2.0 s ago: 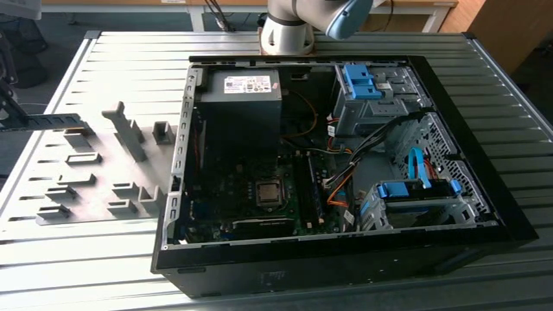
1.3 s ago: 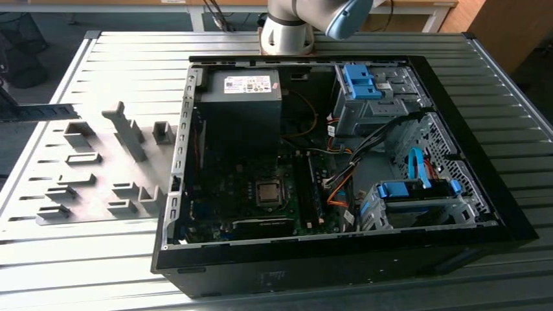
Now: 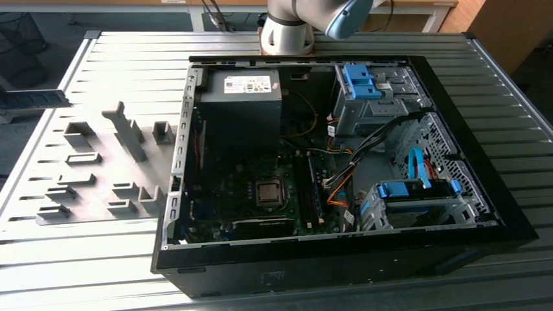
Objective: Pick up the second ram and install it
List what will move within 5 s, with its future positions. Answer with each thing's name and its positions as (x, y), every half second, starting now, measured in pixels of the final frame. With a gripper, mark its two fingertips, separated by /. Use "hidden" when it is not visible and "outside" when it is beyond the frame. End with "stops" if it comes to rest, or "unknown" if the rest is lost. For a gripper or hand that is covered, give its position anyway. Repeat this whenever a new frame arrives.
RAM stick: (3, 100) (3, 100) (6, 99) (13, 99) (23, 99) (31, 98) (38, 98) (44, 98) (54, 98) (65, 98) (73, 98)
gripper: (2, 115)/(0, 118) (1, 114)/outside (3, 114)/(2, 116) (13, 114)/(12, 116) (22, 113)/(21, 116) (30, 113)/(29, 115) (36, 113)/(35, 115) (42, 112)/(41, 115) (51, 112)/(50, 115) (64, 112)/(63, 114) (71, 111)/(71, 114)

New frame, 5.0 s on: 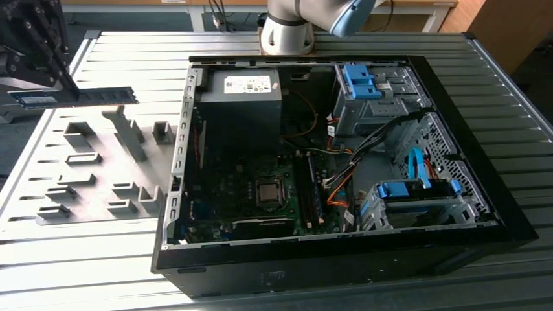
RAM stick: (73, 98) (76, 98) (78, 98) (86, 97) (95, 97) (104, 97) (109, 97) (114, 96) (119, 96) (123, 96) (127, 96)
gripper: (71, 111)/(71, 114) (74, 111)/(73, 114) (75, 111)/(74, 114) (81, 111)/(80, 113) (90, 110)/(89, 113) (99, 110)/(98, 113) (107, 110)/(106, 112) (111, 110)/(110, 112) (115, 110)/(114, 112) (118, 109)/(118, 112) (122, 109)/(121, 112)

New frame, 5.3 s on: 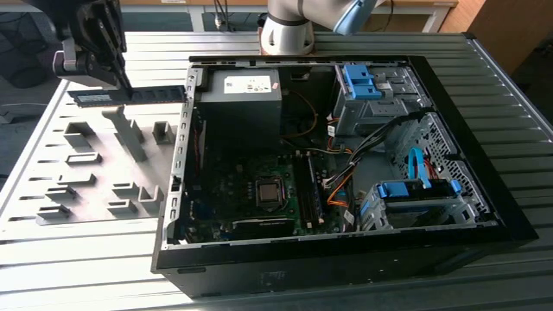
RAM stick: (129, 96) (132, 96) (137, 96) (137, 96) (139, 96) (145, 96) (154, 96) (162, 95) (169, 95) (174, 95) (178, 95)
gripper: (123, 109)/(123, 111) (126, 109)/(126, 111) (131, 109)/(131, 111) (132, 109)/(131, 111) (132, 109)/(132, 111) (139, 109)/(138, 111) (148, 108)/(148, 110) (156, 108)/(156, 110) (163, 108)/(162, 110) (167, 107)/(167, 110) (171, 107)/(171, 109)

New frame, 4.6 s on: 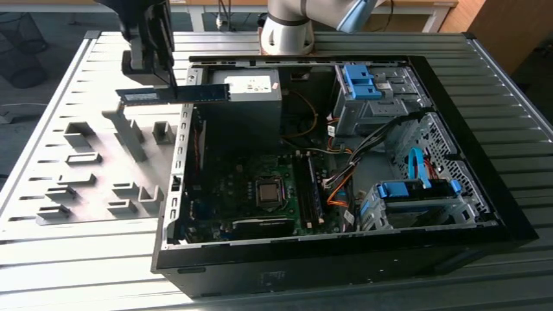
RAM stick: (175, 95) (178, 94) (182, 94) (187, 94) (192, 94) (197, 94) (202, 94) (210, 94) (217, 93) (224, 93) (232, 93)
gripper: (168, 107)/(168, 110) (172, 107)/(172, 109) (176, 107)/(176, 109) (181, 107)/(180, 109) (185, 107)/(185, 109) (190, 106)/(190, 109) (195, 106)/(195, 108) (204, 106)/(203, 108) (212, 106)/(211, 108) (218, 105)/(218, 107) (225, 105)/(225, 107)

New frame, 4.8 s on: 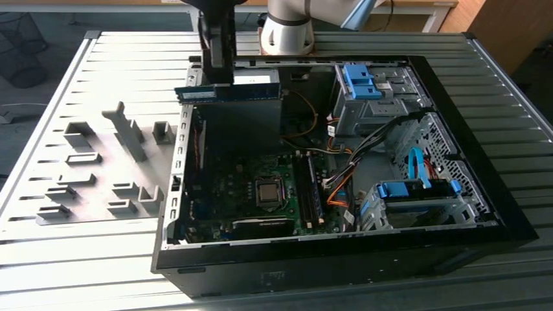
RAM stick: (228, 93) (237, 93) (245, 92) (253, 92) (261, 92) (267, 92) (272, 92) (276, 92) (281, 92) (285, 92) (287, 92)
gripper: (222, 105)/(222, 107) (231, 105)/(231, 107) (239, 104)/(239, 107) (247, 104)/(247, 106) (255, 104)/(255, 106) (260, 103)/(260, 106) (263, 103)/(263, 106) (263, 103)/(263, 106) (269, 103)/(270, 105) (278, 103)/(278, 105) (281, 102)/(281, 105)

